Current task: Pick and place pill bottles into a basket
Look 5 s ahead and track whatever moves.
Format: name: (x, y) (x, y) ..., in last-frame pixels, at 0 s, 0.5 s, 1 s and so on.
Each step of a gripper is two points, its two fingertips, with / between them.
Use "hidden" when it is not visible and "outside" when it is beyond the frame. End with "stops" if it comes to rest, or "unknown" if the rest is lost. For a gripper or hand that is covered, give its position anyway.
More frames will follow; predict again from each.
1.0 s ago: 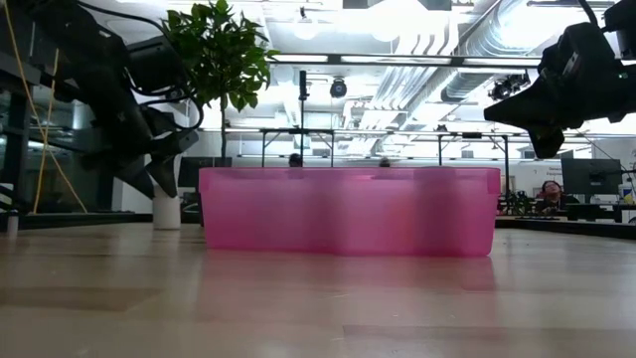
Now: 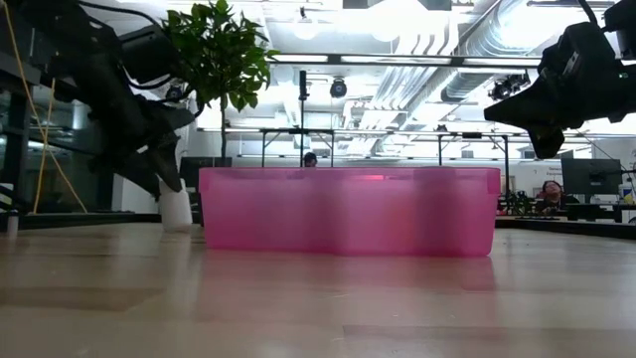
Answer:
white pill bottle: (175, 205) (191, 193) (222, 153) (240, 116) (267, 92) (310, 83) (348, 79) (367, 109) (370, 144) (370, 172) hidden
robot's left gripper: (162, 200)/(179, 192) (182, 189)/(197, 177) (209, 155)/(222, 139) (232, 113)/(242, 94) (250, 86)/(259, 64) (291, 88)/(301, 64) (332, 75)/(343, 51) (351, 101)/(363, 79) (359, 131)/(373, 113) (361, 162)/(372, 151) (358, 186)/(369, 179)

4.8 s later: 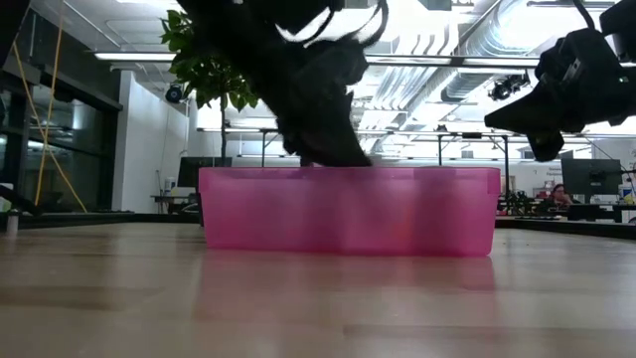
robot's left gripper: (362, 175)/(373, 167) (358, 186)/(369, 179) (357, 187)/(371, 177) (359, 185)/(373, 176) (365, 143)/(378, 124) (374, 14)/outside outside (233, 2)/outside (165, 29)/(164, 26) (159, 77)/(157, 74) (157, 76)/(155, 73)
robot's right gripper: (485, 123)/(485, 124) (485, 128)/(485, 128) (485, 128)/(485, 128) (485, 128)/(485, 128) (485, 128)/(485, 128) (491, 90)/(491, 90) (501, 64)/(501, 64) (500, 75)/(500, 75) (497, 80)/(497, 80) stops

